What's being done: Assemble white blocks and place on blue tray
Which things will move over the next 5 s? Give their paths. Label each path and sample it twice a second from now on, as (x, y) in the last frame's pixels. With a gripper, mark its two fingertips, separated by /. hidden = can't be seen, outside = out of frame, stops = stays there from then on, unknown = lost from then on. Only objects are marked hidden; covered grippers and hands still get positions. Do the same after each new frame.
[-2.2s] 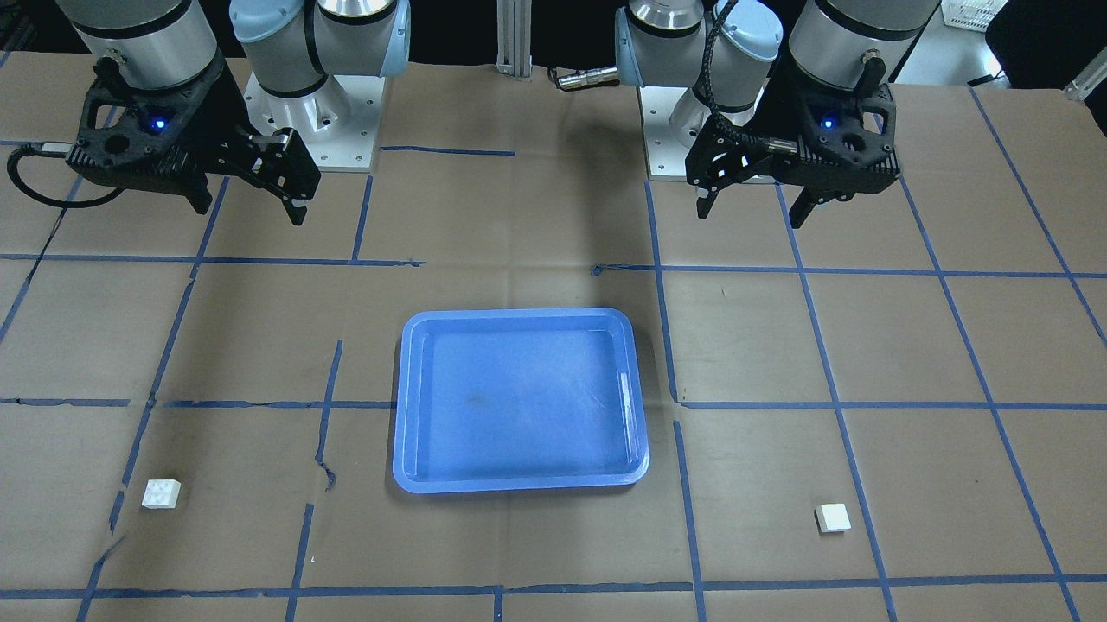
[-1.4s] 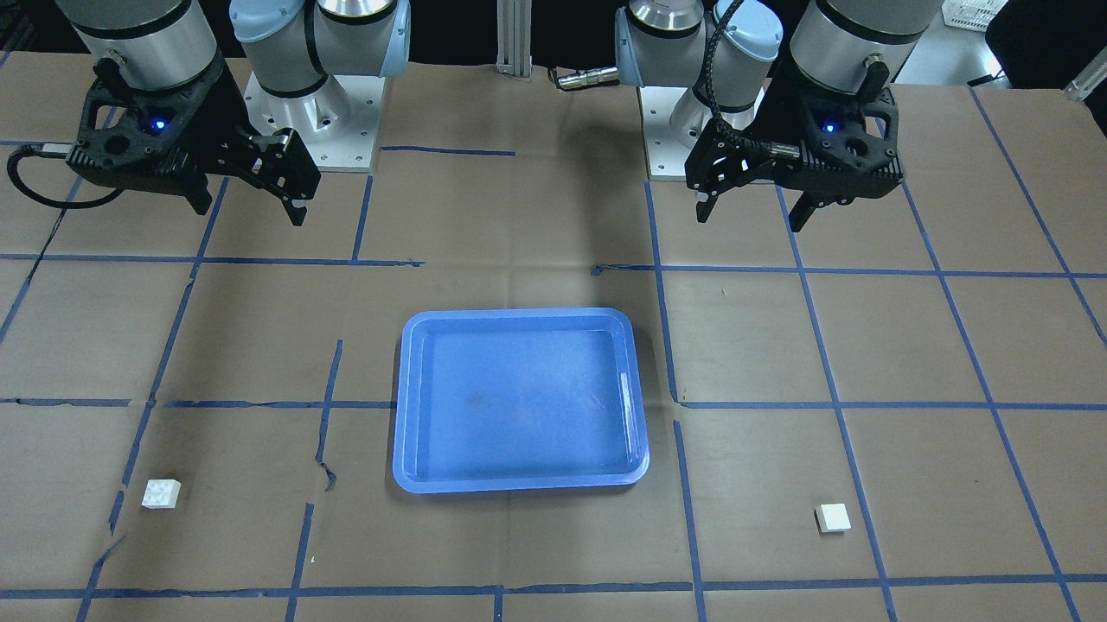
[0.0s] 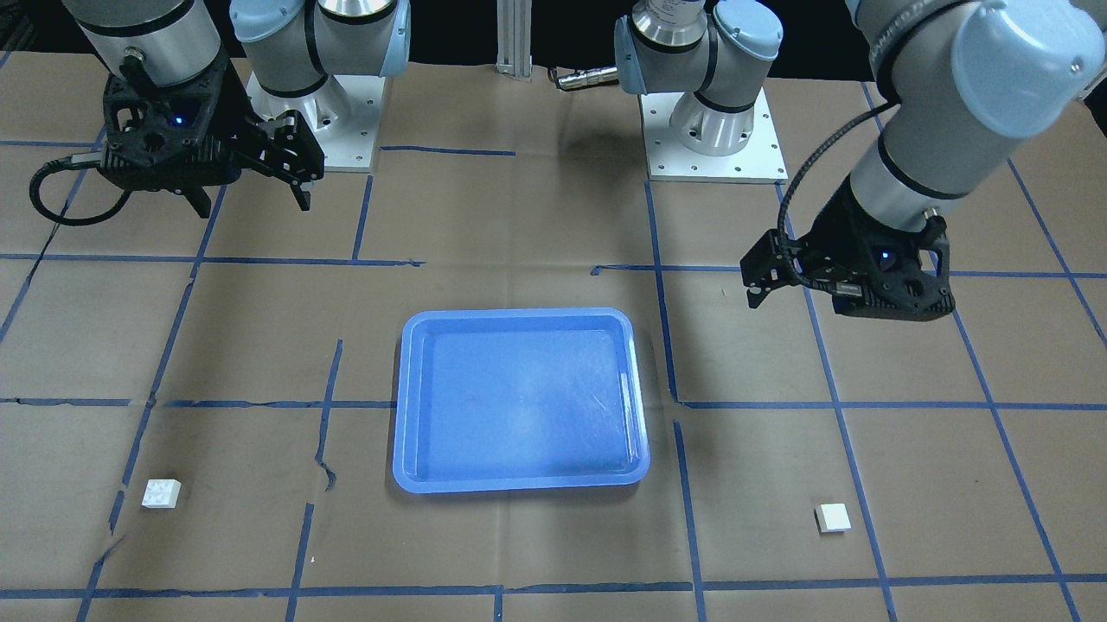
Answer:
small white block: (832, 517) (832, 517) (832, 517) (832, 517) hidden hidden hidden hidden hidden (637, 441) (569, 405)
robot's left gripper: (831, 311)/(753, 305) (865, 426)/(793, 426) (866, 496)/(799, 493) (865, 511)/(801, 509) (860, 530)/(802, 529) (841, 530)/(815, 530) (833, 519)/(809, 518) (788, 486)/(765, 472) (717, 471)/(708, 446) (612, 448)/(613, 424) (547, 413)/(550, 392)
robot's right gripper: (304, 206)/(213, 215) (294, 202)/(211, 243) (221, 244)/(162, 311) (102, 309)/(55, 390) (33, 387)/outside (61, 434)/(37, 515) (115, 450)/(93, 525) (145, 463)/(123, 536) (164, 459)/(143, 528) (172, 457)/(152, 523) (174, 464)/(158, 517)

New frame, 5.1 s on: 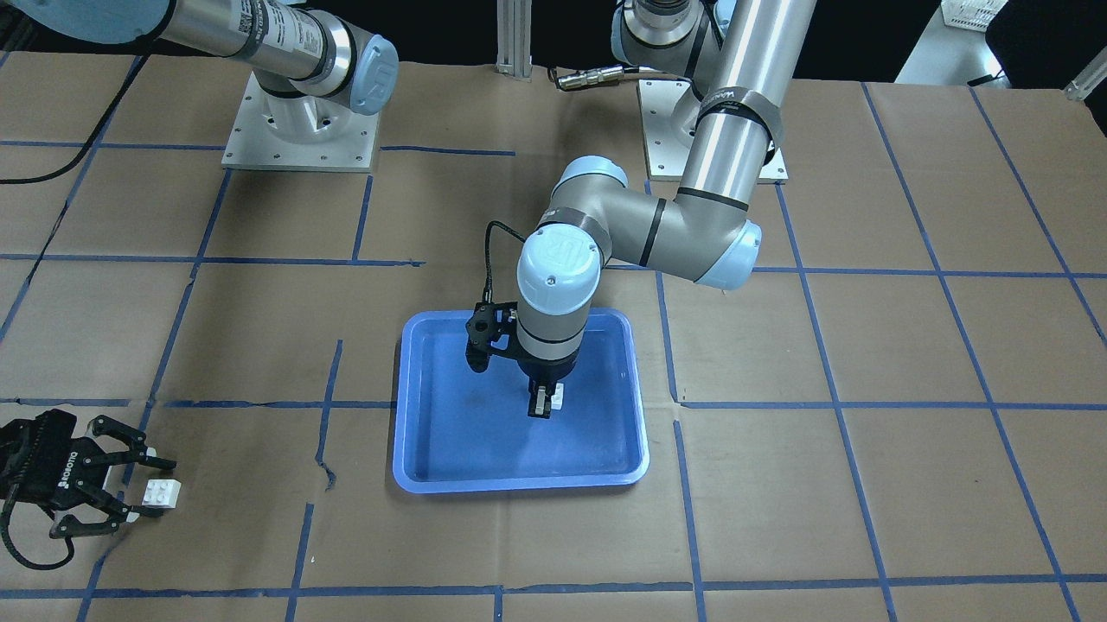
small white block: (552, 396) (539, 388) stops
small white block: (161, 494) (157, 494) (144, 491) (147, 480) (205, 453) (264, 426) (322, 404) (381, 402) (439, 401) (492, 399) (501, 394)
robot's left gripper: (538, 408)/(541, 386) (523, 398)/(525, 377) (521, 399)/(521, 370) (521, 406)/(519, 361) (523, 397)/(518, 348) (543, 369)/(521, 317) (624, 343)/(582, 297) (735, 291)/(655, 255) (769, 256)/(681, 236) (782, 230)/(694, 227) (788, 221)/(700, 220)
robot's right gripper: (173, 466)/(159, 515) (168, 480)/(160, 508) (156, 485)/(147, 512) (141, 464)/(131, 493) (178, 428)/(170, 456) (256, 397)/(252, 424) (337, 393)/(335, 419) (426, 395)/(425, 420) (484, 386)/(481, 409) (500, 389)/(497, 412) (509, 384)/(506, 406)

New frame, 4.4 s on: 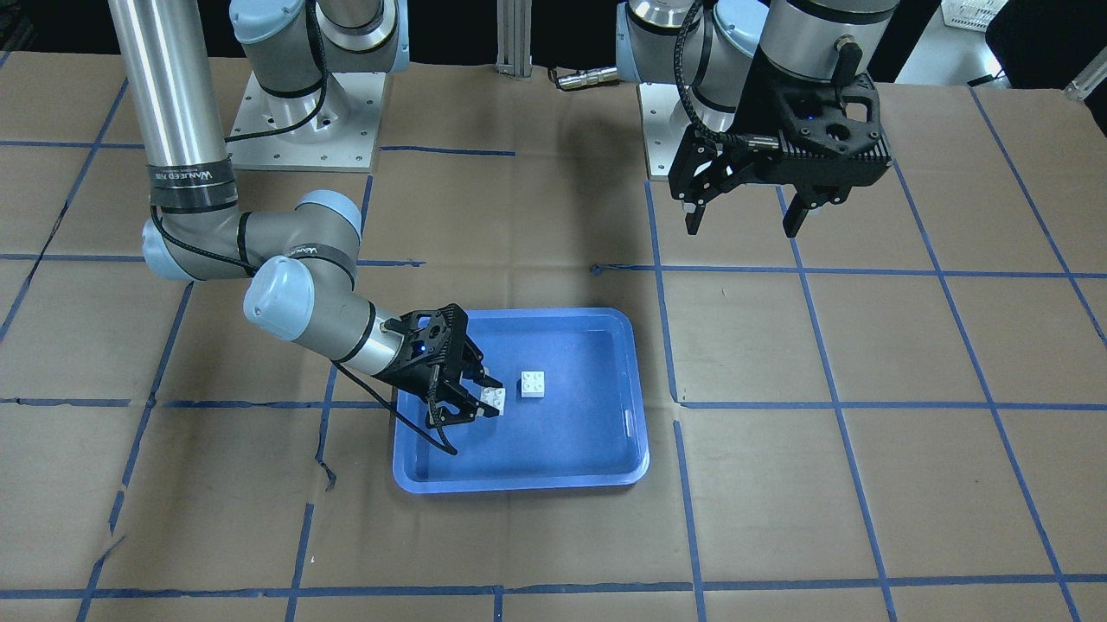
small white block: (491, 399) (500, 394) (504, 391) (505, 389) stops
robot's left gripper: (782, 233)/(693, 230) (787, 221)/(699, 219) (805, 223)/(717, 223) (818, 224)/(731, 226) stops
robot's right gripper: (499, 389)/(496, 411) (507, 385)/(505, 407) (511, 380)/(509, 402) (512, 378)/(509, 400) (513, 377)/(511, 398) (516, 374)/(515, 396) (516, 372)/(515, 394) (516, 371)/(515, 392) (517, 370)/(515, 393) (517, 368)/(515, 395) (514, 359)/(510, 405)

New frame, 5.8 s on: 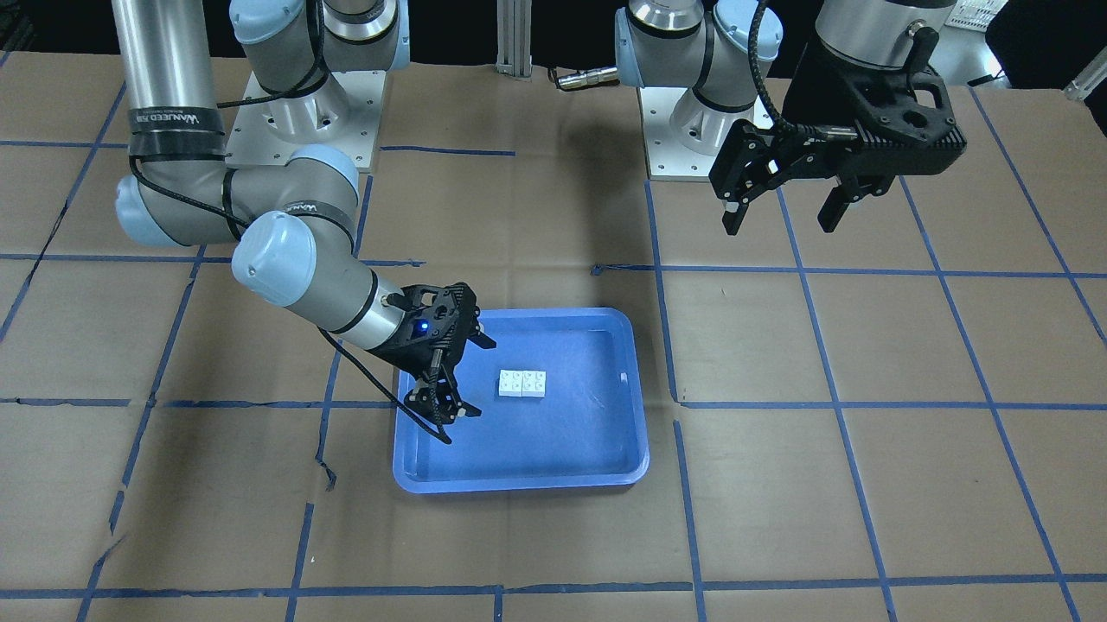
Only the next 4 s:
robot's right gripper: (492, 349)/(478, 411) (436, 323)/(397, 383) (370, 284)/(304, 330) (296, 235)/(207, 258) (218, 206)/(116, 207) (216, 199)/(118, 185) (270, 198)/(177, 184) (282, 203)/(191, 190) (283, 204)/(192, 191)

